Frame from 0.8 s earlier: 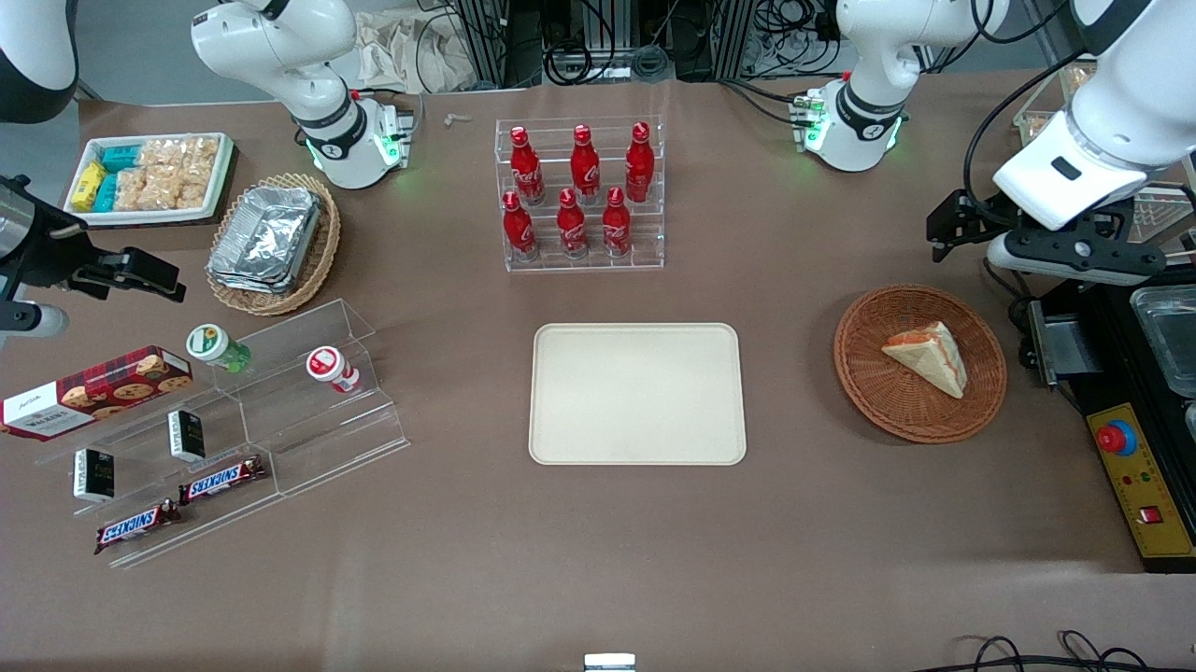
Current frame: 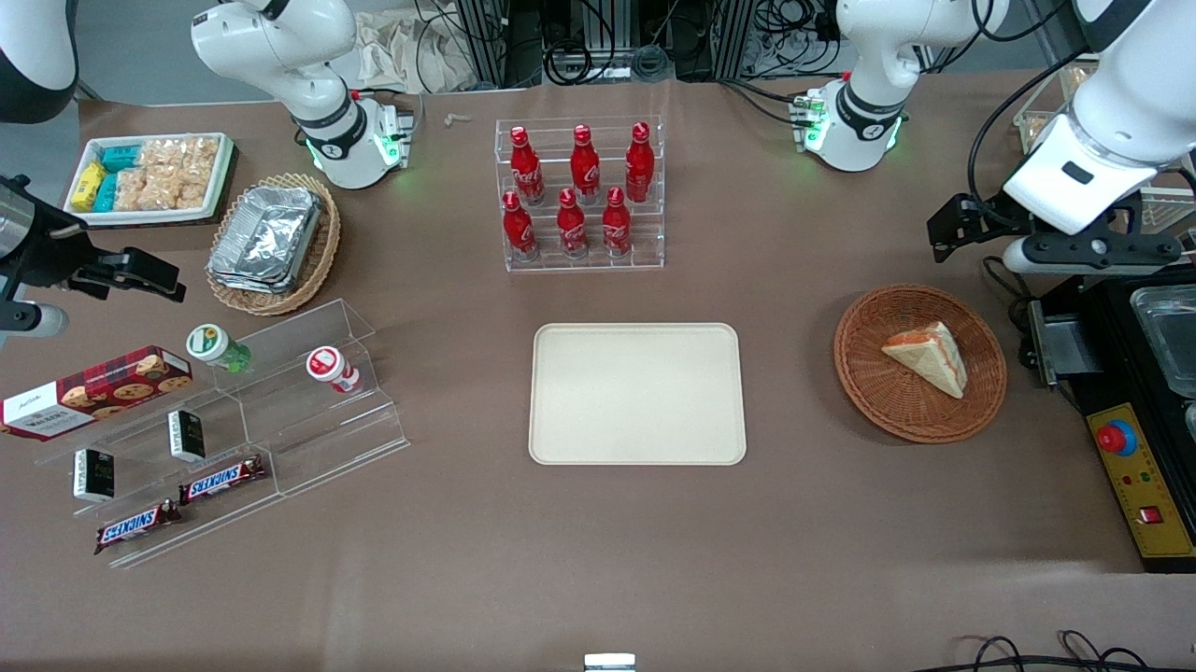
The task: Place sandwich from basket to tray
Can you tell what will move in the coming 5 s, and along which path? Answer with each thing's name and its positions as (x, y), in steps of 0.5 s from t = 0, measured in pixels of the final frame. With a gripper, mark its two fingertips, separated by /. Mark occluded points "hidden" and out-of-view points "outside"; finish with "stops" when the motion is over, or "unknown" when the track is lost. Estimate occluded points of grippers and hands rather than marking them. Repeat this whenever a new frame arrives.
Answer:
triangular sandwich: (929, 357) (929, 357) (929, 357) (929, 357) (929, 357) (929, 357) (929, 357) (929, 357) (929, 357) (933, 348) (941, 328)
gripper: (937, 258)/(1016, 258) (964, 256)/(1033, 234) (1004, 242)/(1058, 208) (988, 268)/(1026, 225) (963, 306)/(997, 263) (943, 342)/(975, 300) (935, 361)/(963, 319) (925, 364)/(953, 324) (916, 367)/(943, 330) (921, 358)/(932, 343) (939, 335)/(946, 325)

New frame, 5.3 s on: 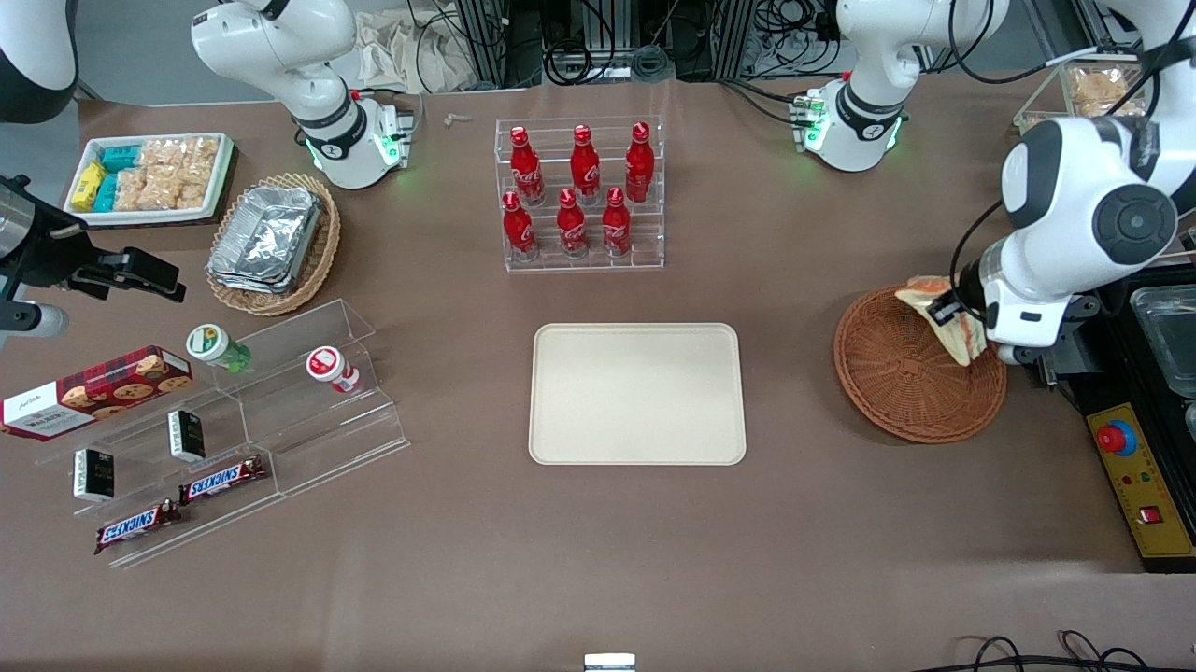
triangular sandwich: (946, 317) (873, 327) (800, 336) (749, 370) (721, 396) (714, 403) stops
gripper: (938, 309)/(948, 301) (872, 304)/(886, 302) (791, 310)/(805, 310) (741, 348)/(753, 348) (715, 379)/(726, 379) (709, 389)/(721, 389) (706, 388)/(723, 389) (693, 391)/(745, 393) (738, 364)/(800, 364) (835, 318)/(907, 319) (912, 293)/(986, 291)

